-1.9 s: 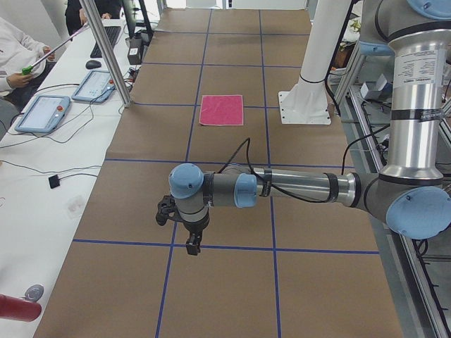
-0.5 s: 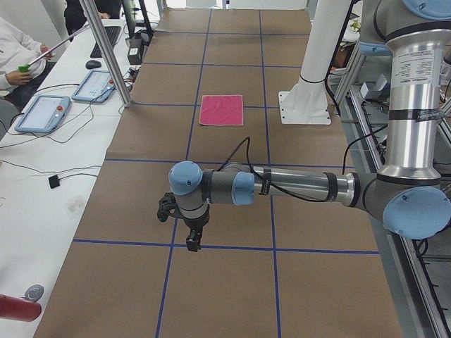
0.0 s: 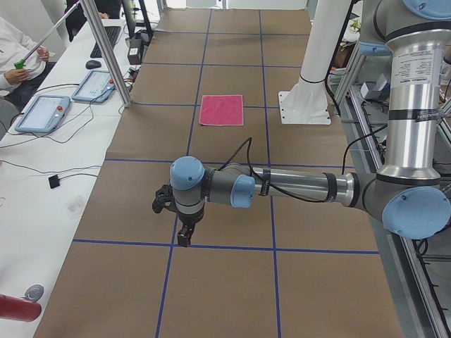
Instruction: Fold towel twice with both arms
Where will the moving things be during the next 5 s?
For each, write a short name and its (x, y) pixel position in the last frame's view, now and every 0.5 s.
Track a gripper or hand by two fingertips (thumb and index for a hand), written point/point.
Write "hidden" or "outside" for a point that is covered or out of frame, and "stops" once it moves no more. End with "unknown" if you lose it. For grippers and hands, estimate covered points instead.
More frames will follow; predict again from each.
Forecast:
hand on the left: (23, 69)/(29, 72) (28, 59)/(34, 63) (34, 49)/(40, 53) (37, 45)/(42, 49) (36, 45)/(42, 49) (36, 45)/(42, 49) (31, 55)/(37, 59) (25, 67)/(32, 70) (24, 70)/(31, 73) stops
hand on the right: (41, 51)/(46, 56) (41, 53)/(47, 57) (41, 54)/(47, 58) (43, 54)/(49, 58) (45, 54)/(51, 57) (47, 54)/(53, 56) (45, 53)/(51, 56) (43, 53)/(49, 56) (39, 43)/(44, 43) (33, 29)/(39, 27) (38, 31)/(45, 29)
robot's left gripper: (185, 241)/(196, 218) (173, 237)/(187, 216) (168, 228)/(183, 208) (165, 194)/(178, 175) (178, 173)/(185, 154) (197, 149)/(200, 130) (222, 134)/(222, 117) (237, 124)/(236, 109) (240, 124)/(239, 115) (240, 126)/(240, 118) (242, 127)/(241, 119)
robot's right gripper: (220, 3)/outside (217, 2)/outside (215, 7)/(211, 0) (211, 11)/(210, 5) (208, 29)/(209, 25) (214, 56)/(216, 52) (228, 69)/(231, 65) (234, 75)/(236, 71) stops

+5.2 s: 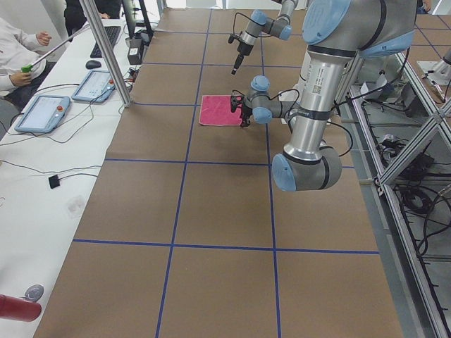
hand on the left: (25, 72)/(31, 75) (25, 73)/(32, 76) (23, 73)/(29, 76) (19, 72)/(24, 75) (15, 71)/(21, 74) (15, 70)/(22, 73) (18, 74)/(24, 77) (19, 75)/(25, 78) (16, 73)/(21, 76) (10, 67)/(13, 71) (3, 62)/(6, 66)
hand on the right: (44, 36)/(51, 37) (51, 46)/(57, 49) (53, 50)/(59, 54) (52, 50)/(59, 54) (52, 51)/(58, 55) (52, 50)/(58, 54) (52, 50)/(58, 54) (52, 50)/(58, 54) (52, 51)/(58, 55) stops
robot's right gripper: (233, 75)/(236, 71) (233, 75)/(236, 71) (233, 75)/(236, 71) (233, 75)/(236, 71) (233, 75)/(236, 71) (233, 76)/(236, 71) (233, 76)/(235, 71) (232, 84)/(234, 78) (238, 93)/(240, 87) (241, 98)/(243, 92) (241, 98)/(242, 94)

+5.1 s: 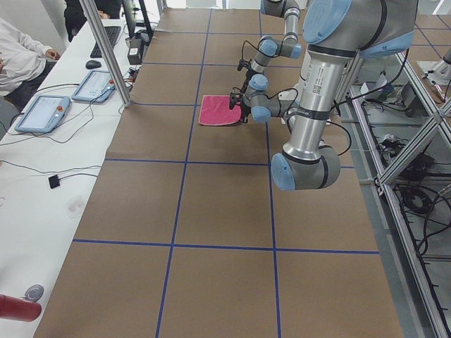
hand on the left: (2, 61)/(4, 65) (6, 62)/(10, 66) (10, 64)/(16, 68) (10, 63)/(15, 67) (9, 66)/(15, 70) (8, 70)/(14, 73) (8, 73)/(14, 76) (8, 75)/(14, 79) stops
robot's left gripper: (241, 121)/(241, 121) (241, 122)/(241, 121) (241, 122)/(241, 122) (241, 122)/(241, 122) (241, 122)/(241, 122) (241, 121)/(241, 121) (242, 114)/(242, 114) (244, 110)/(244, 110) (237, 112)/(237, 111) (228, 111)/(228, 110) (223, 111)/(223, 111)
robot's right gripper: (241, 98)/(242, 94) (241, 99)/(242, 95) (241, 100)/(242, 96) (241, 100)/(242, 97) (241, 99)/(242, 98) (241, 98)/(241, 97) (241, 93)/(241, 93) (243, 91)/(243, 91) (234, 89)/(234, 89) (229, 88)/(229, 87) (224, 89)/(224, 89)

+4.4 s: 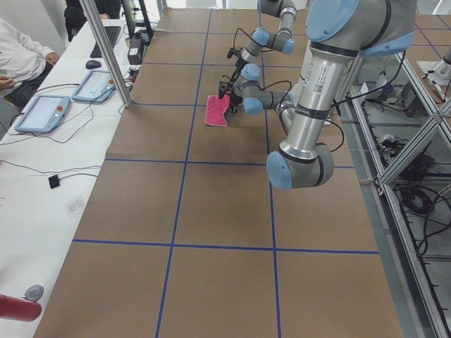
robot's left gripper: (229, 111)/(229, 110) (223, 111)/(223, 111) (220, 112)/(220, 112) (217, 115)/(217, 115) (213, 118)/(213, 111) (208, 120)/(208, 106) (215, 120)/(215, 108) (220, 116)/(220, 116) (223, 119)/(223, 118) (223, 120)/(223, 120) (217, 121)/(217, 121)
robot's right gripper: (229, 88)/(229, 88) (225, 88)/(225, 88) (221, 90)/(221, 90) (218, 89)/(218, 89) (213, 92)/(215, 88) (208, 89)/(212, 82) (210, 86)/(213, 79) stops

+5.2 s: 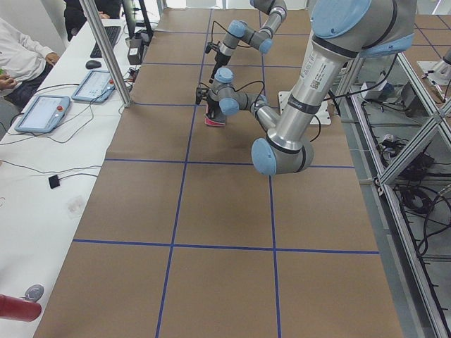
robot's left gripper: (210, 119)/(210, 119) (195, 115)/(195, 115) (195, 112)/(195, 112) (209, 122)/(209, 113) (223, 123)/(219, 108) (226, 122)/(218, 108) (229, 126)/(222, 113) (227, 125)/(223, 116) (226, 126)/(222, 117) stops
robot's right gripper: (211, 84)/(214, 77) (211, 84)/(214, 77) (211, 84)/(214, 77) (209, 77)/(210, 70) (205, 61)/(205, 54) (205, 50)/(204, 43) stops

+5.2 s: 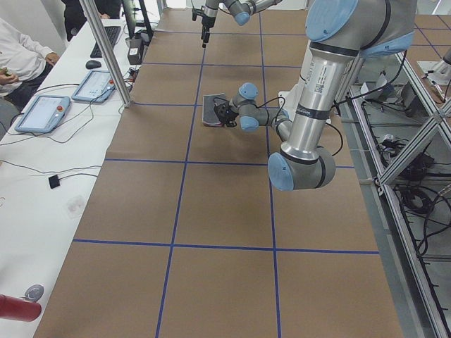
pink and grey towel: (214, 110) (214, 110) (214, 109) (214, 108) (214, 107) (213, 104) stops
robot's left gripper: (223, 125)/(221, 121) (223, 124)/(221, 120) (222, 122)/(221, 121) (221, 116)/(221, 116) (218, 107)/(218, 107) (214, 97)/(214, 97) (214, 91)/(214, 91) (214, 88)/(214, 88) (214, 89)/(214, 88) (214, 88)/(214, 87) (216, 87)/(215, 74)
robot's right gripper: (205, 49)/(204, 42) (205, 49)/(204, 42) (204, 48)/(203, 40) (203, 39)/(201, 32) (211, 24)/(207, 17) (218, 19)/(214, 12) stops

